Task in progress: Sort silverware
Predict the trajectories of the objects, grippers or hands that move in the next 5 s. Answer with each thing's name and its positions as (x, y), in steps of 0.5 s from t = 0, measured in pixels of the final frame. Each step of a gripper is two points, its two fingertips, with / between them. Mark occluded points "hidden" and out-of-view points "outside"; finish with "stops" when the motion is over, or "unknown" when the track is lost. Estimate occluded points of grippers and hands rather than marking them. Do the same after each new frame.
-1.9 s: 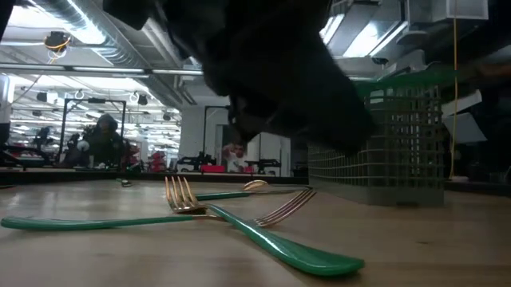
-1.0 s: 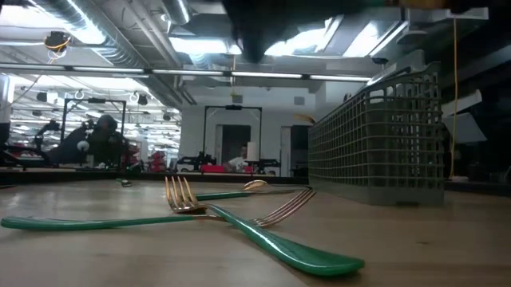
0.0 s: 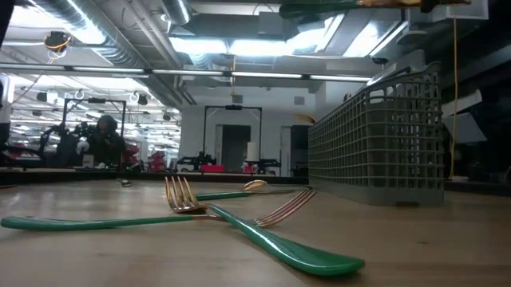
green-handled gold knife: (374, 5) hidden (331, 1) (337, 11) (327, 17) (318, 27) (319, 34) (344, 37) (360, 36) (368, 28) (379, 37)
robot's left gripper: outside outside outside (312, 21)/(319, 15) (311, 20)/(319, 13) (310, 29)/(318, 21) (319, 47)/(328, 41) (319, 38)/(328, 31) (319, 38)/(327, 31) (314, 40)/(322, 34) (314, 40)/(322, 33)
robot's right gripper: (429, 12)/(428, 13) (421, 3)/(420, 3) (421, 3)/(421, 3) (413, 4)/(413, 4) (394, 2)/(394, 2) outside outside outside outside outside outside

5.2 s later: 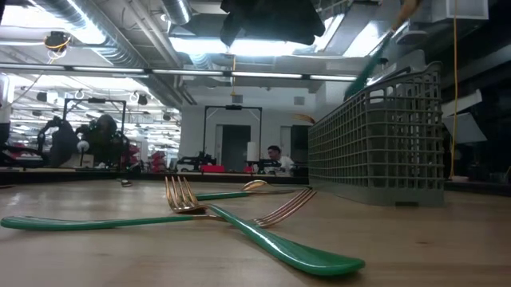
green-handled gold knife: (384, 45) (392, 89) (414, 113) (431, 109) stops
grey cutlery basket: (378, 139) (392, 140) (412, 142) stops
robot's left gripper: (314, 40)/(322, 33) (314, 40)/(322, 33) (314, 40)/(322, 33) (294, 66)/(301, 60) (168, 133)/(175, 130) (170, 167)/(177, 165) (172, 168)/(178, 166) (153, 171)/(153, 170) (135, 143)/(135, 143) (159, 139)/(159, 138) (157, 172)/(163, 154)
robot's right gripper: outside (420, 43)/(420, 43) (425, 65)/(423, 66) (419, 61)/(412, 65) (422, 59)/(415, 64) (401, 21)/(396, 29) (399, 15)/(394, 24) (406, 13)/(400, 23) (408, 14)/(401, 23) (406, 12)/(399, 22) outside

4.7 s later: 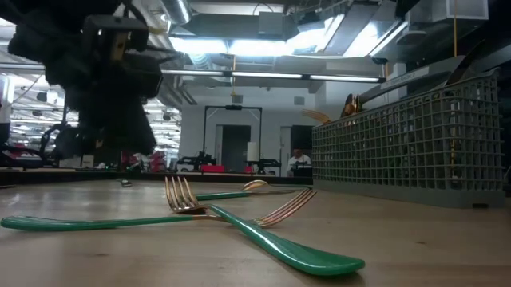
green-handled gold fork: (255, 232) (255, 232) (255, 233) (254, 233) (256, 235) (315, 210) (360, 81) (371, 29) (344, 89) (343, 132) (348, 144)
robot's left gripper: (149, 158)/(152, 152) (156, 186)/(162, 169) (169, 201)/(177, 184) (181, 194)/(188, 178) (183, 195)/(184, 193) (207, 154)/(207, 154) (298, 24)/(298, 24) (318, 19)/(318, 19) (309, 46)/(309, 46) (308, 63)/(311, 63) (230, 79)/(237, 73)
robot's right gripper: (408, 8)/(401, 18) outside outside outside outside outside outside outside stops

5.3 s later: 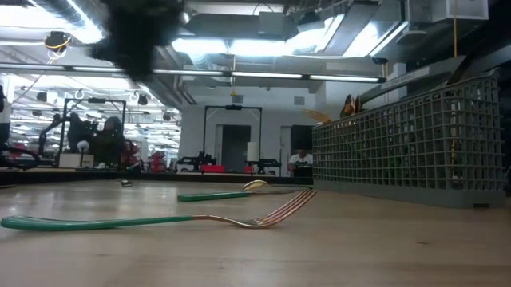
green-handled gold fork: (158, 219) (158, 219) (158, 219) (158, 219) (158, 219) (158, 219) (158, 219) (154, 212) (153, 152) (196, 86) (271, 54)
robot's left gripper: (131, 88)/(140, 83) (65, 100)/(79, 89) (194, 88)/(200, 60) (156, 81)/(150, 50) (91, 88)/(70, 55) (87, 93)/(63, 62) (87, 94)/(63, 63) (86, 95)/(62, 65) (75, 90)/(47, 57) outside outside
robot's right gripper: outside outside outside (377, 20)/(372, 53) (303, 131)/(311, 154) (301, 173)/(313, 192) (279, 199)/(293, 218) (280, 205)/(288, 215) (284, 189)/(284, 190) (325, 13)/(325, 14) outside

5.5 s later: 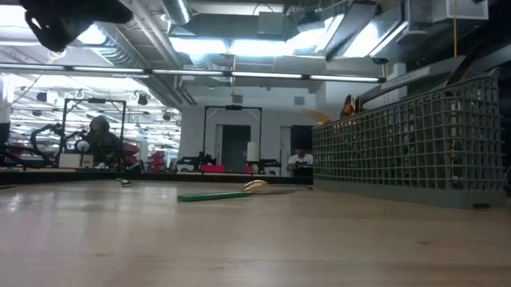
green-handled gold fork: (351, 20) (370, 57) (377, 81) (374, 111) (372, 126) stops
robot's left gripper: (135, 17)/outside (169, 39)/(171, 19) (186, 52)/(190, 35) (186, 52)/(191, 35) (203, 67)/(211, 54) (225, 94)/(233, 90) (256, 134)/(263, 133) (183, 165)/(189, 162) (128, 159)/(139, 161) (120, 161)/(133, 162) (118, 167)/(130, 168)
robot's right gripper: outside (406, 18)/(405, 18) (403, 37)/(402, 36) (399, 44)/(398, 42) (402, 48)/(395, 37) (382, 16)/(378, 10) outside outside/(395, 0) (405, 13)/(391, 23) stops

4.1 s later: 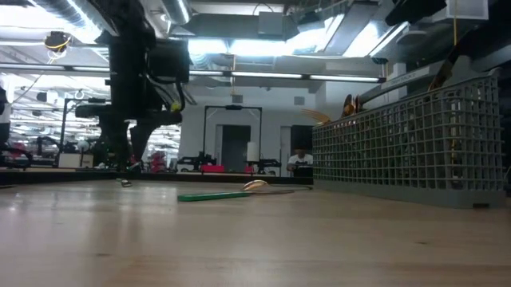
robot's left gripper: (125, 160)/(136, 161) (119, 161)/(131, 162) (120, 171)/(132, 172) (112, 180)/(124, 182) (114, 185)/(126, 186) (119, 189)/(121, 189) (123, 188)/(125, 188) (135, 184)/(135, 184) (134, 186)/(137, 185) (132, 186)/(139, 187) (137, 191)/(143, 192)

